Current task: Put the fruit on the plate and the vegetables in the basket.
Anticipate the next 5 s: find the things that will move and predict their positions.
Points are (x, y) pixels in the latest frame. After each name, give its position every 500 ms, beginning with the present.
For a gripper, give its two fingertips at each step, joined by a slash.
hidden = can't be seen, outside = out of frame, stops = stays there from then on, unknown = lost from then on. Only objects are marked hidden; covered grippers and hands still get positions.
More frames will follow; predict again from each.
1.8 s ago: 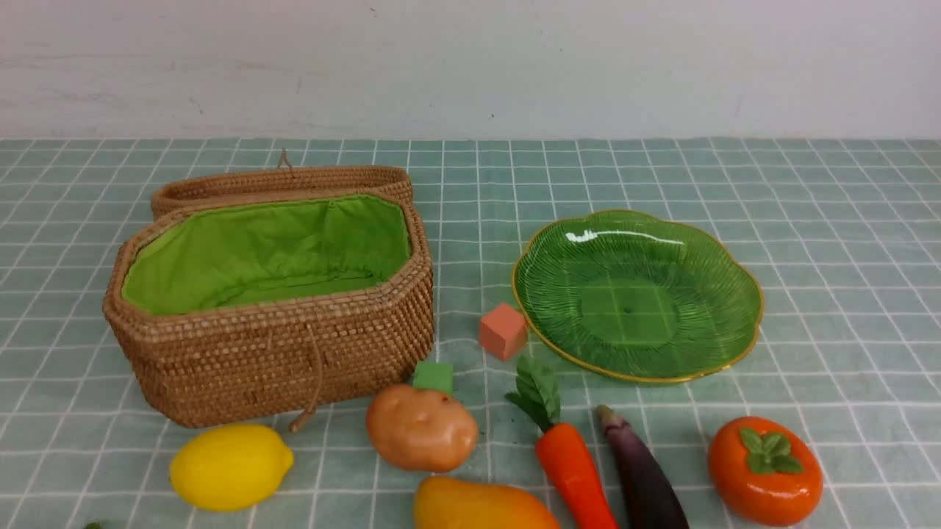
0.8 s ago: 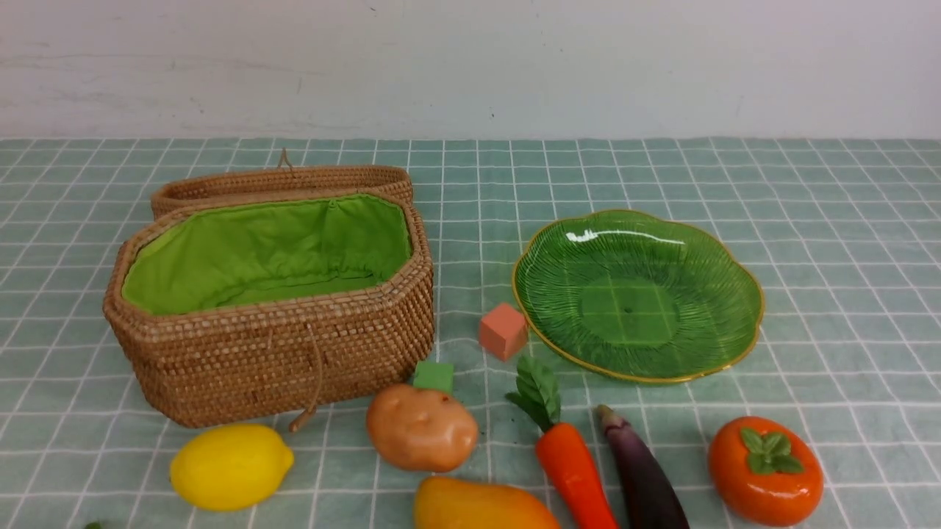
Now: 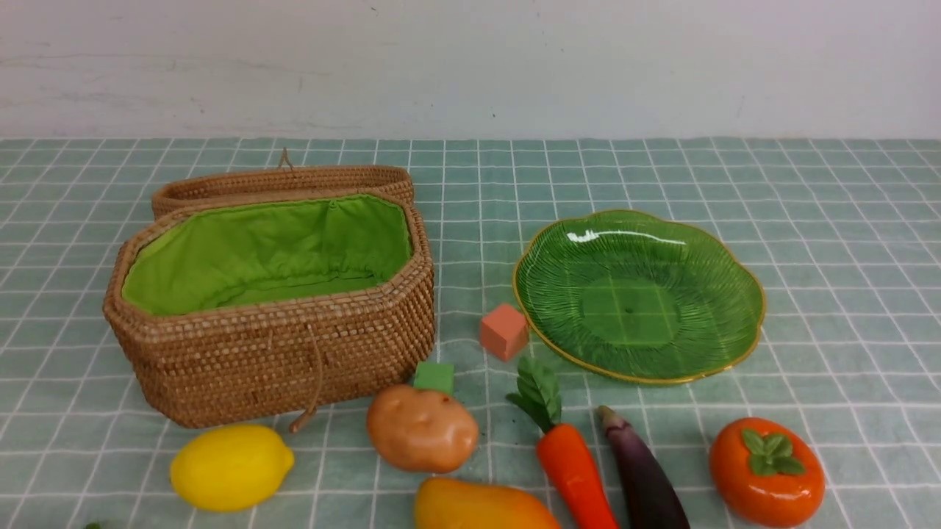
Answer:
white radish: hidden hidden hidden hidden hidden hidden hidden (171, 478) (231, 279) (285, 172) (304, 228)
robot's left gripper: outside outside outside outside outside outside outside outside (190, 168)/(231, 101) (270, 207)/(291, 145) (252, 235)/(284, 165)

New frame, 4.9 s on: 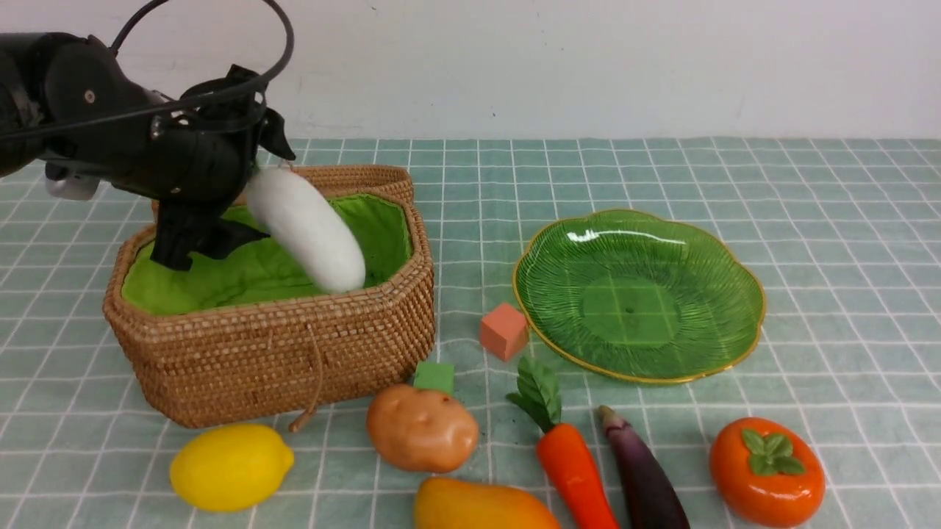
white radish: (301, 226) (320, 241) (334, 251) (334, 251) (334, 251) (334, 251) (334, 251) hidden (334, 251) stops
yellow lemon: (231, 467) (231, 467) (231, 467) (231, 467) (245, 462) (301, 441) (356, 420) (554, 267) (669, 253) (664, 271) (658, 263)
robot's left gripper: (255, 232)/(285, 162) (195, 225)/(262, 192) (165, 386)/(216, 414) (207, 392)/(242, 464) (225, 433)/(251, 500) (226, 443)/(252, 506) (315, 418)/(346, 483) (575, 205)/(623, 252) (649, 250)/(704, 280) (645, 272)/(708, 307) (516, 322)/(544, 381)

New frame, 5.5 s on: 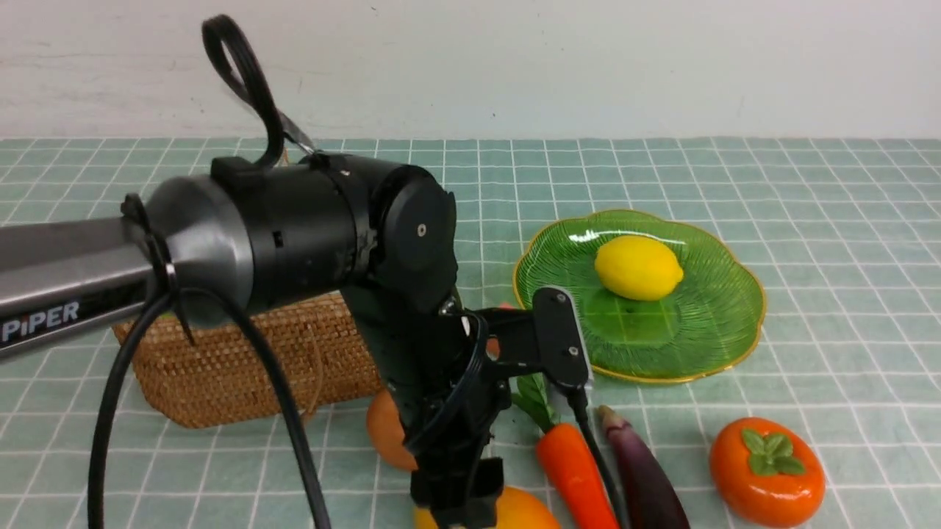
orange mango: (485, 510) (475, 516) (465, 522) (496, 499) (602, 376) (658, 292) (653, 335) (650, 316) (651, 337) stops
robot's left gripper: (480, 451)/(484, 522) (502, 459)/outside (504, 504)/outside outside (630, 326)/(654, 396) (661, 264)/(695, 319) (650, 281)/(693, 343) (501, 272)/(564, 305) (418, 380)/(423, 454) (432, 383)/(436, 459) (422, 415)/(423, 484)

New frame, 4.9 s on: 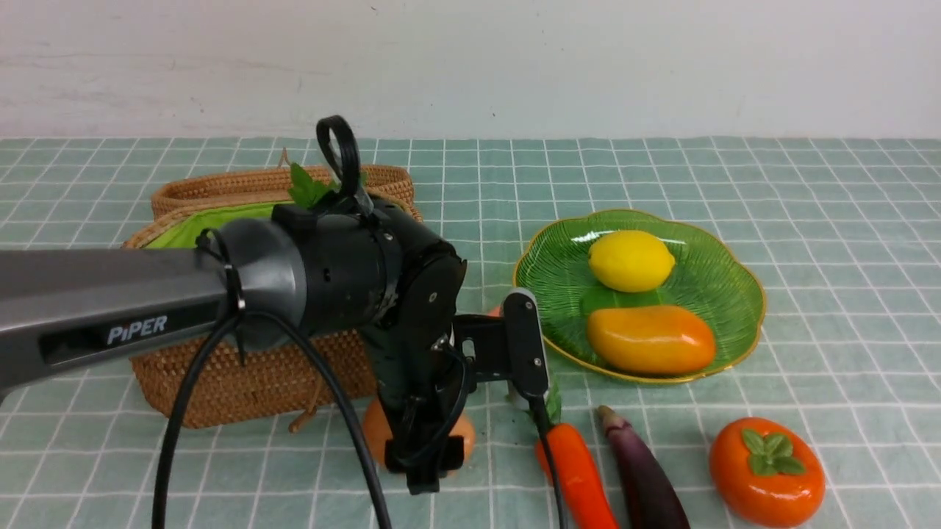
brown potato: (419, 432) (407, 450) (377, 430) (331, 376) (286, 322) (250, 297) (243, 292) stops
robot's left gripper: (432, 405)/(434, 474) (418, 429)/(422, 499) (417, 404)/(423, 477) (259, 165)/(295, 231) (234, 212)/(283, 252) (174, 192)/(245, 229) outside outside outside outside outside

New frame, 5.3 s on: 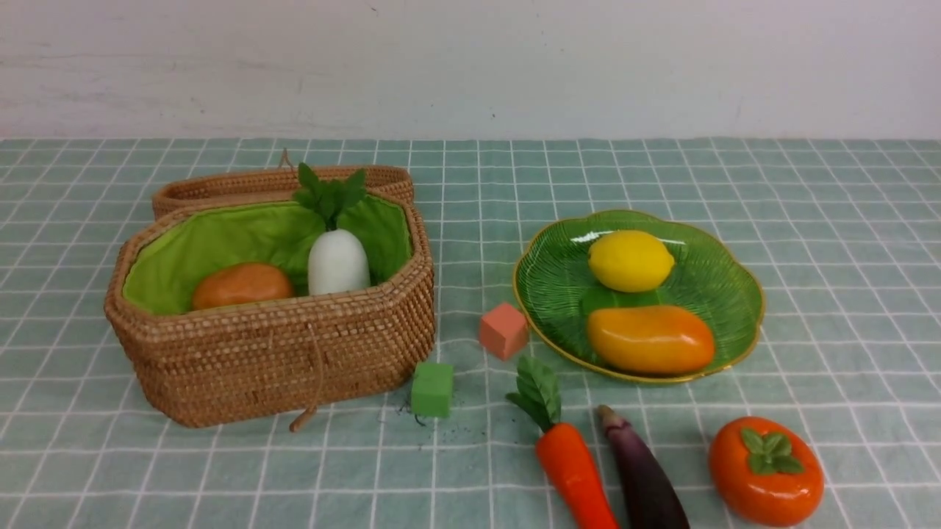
orange-red persimmon: (766, 470) (766, 470) (766, 470) (766, 470) (766, 470) (766, 470) (766, 470) (764, 469) (754, 463) (741, 466) (730, 476)
robot's right gripper: outside outside outside outside outside outside outside (889, 393)/(932, 405) (768, 459)/(848, 486) (738, 453)/(780, 469) (758, 478)/(767, 481)

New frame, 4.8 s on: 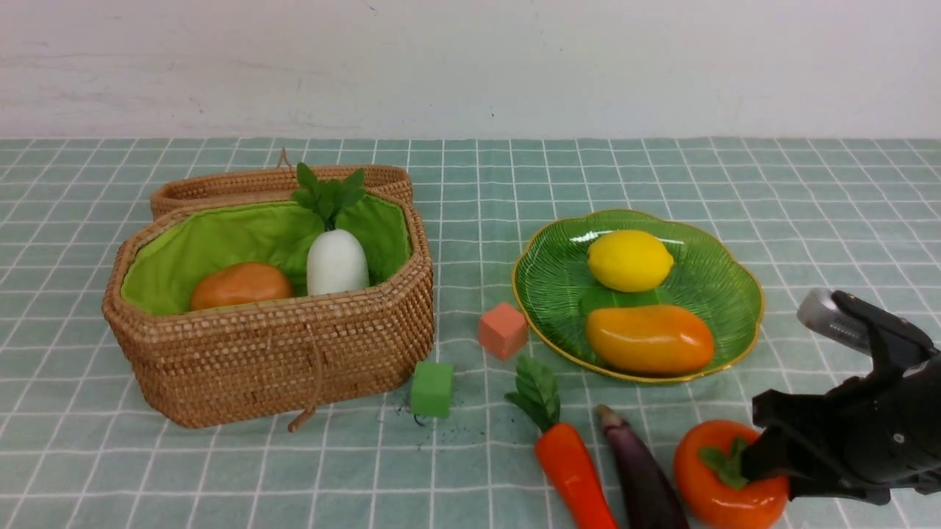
orange-red persimmon: (731, 475) (728, 479) (698, 468) (688, 463) (680, 463) (720, 426) (740, 301) (727, 261) (707, 287) (718, 292) (718, 292)
orange carrot: (568, 457) (560, 457) (559, 457) (556, 457) (535, 465) stops
purple eggplant: (644, 479) (625, 479) (620, 479) (613, 479) (596, 479) stops
robot's right gripper: (741, 463)/(780, 478) (761, 483)/(771, 486) (720, 431)/(795, 454) (687, 453)/(746, 477) (671, 454)/(714, 474) (705, 437)/(747, 459) (755, 239)/(785, 270) (731, 259)/(759, 290) (724, 251)/(764, 292) (722, 232)/(771, 261) (599, 412)/(668, 404)

